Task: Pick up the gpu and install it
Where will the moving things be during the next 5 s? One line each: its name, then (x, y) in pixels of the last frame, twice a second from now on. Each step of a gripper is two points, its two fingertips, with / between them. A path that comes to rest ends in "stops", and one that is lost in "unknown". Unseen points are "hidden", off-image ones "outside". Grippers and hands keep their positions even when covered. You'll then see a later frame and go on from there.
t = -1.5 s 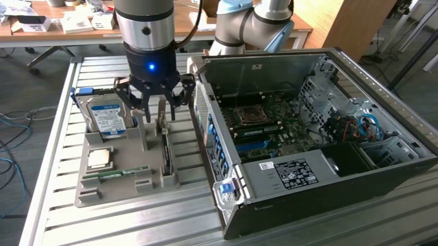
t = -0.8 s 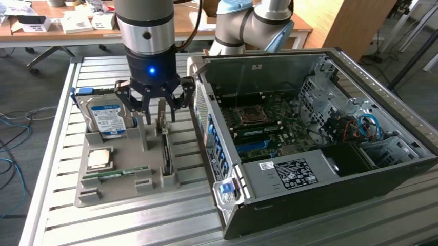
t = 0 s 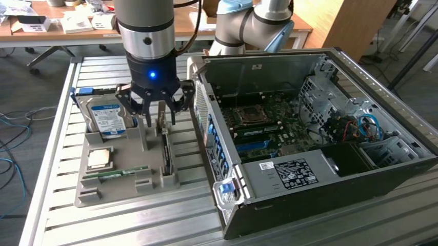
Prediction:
gripper: (172, 123)/(151, 125) (172, 124)/(151, 126) (173, 125)/(151, 127) (173, 126)/(151, 128) (173, 128)/(152, 130) (173, 128)/(152, 130) (173, 130)/(152, 132) (174, 132)/(152, 134) stops

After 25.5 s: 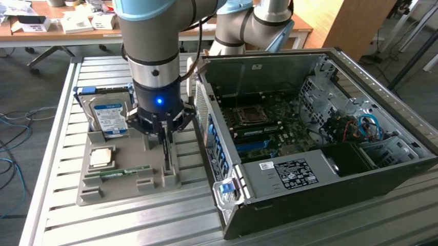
slim graphics card: (166, 141) (165, 137) (165, 133) (164, 130) (164, 126) (163, 122) (163, 119) (163, 116) (162, 113) stops
gripper: (170, 141)/(162, 142) (169, 137)/(161, 138) (169, 133)/(161, 134) (169, 129)/(160, 130) (168, 125)/(160, 126) (168, 121)/(159, 122) (168, 117)/(159, 118) (167, 113)/(158, 114) (167, 110)/(158, 111) stops

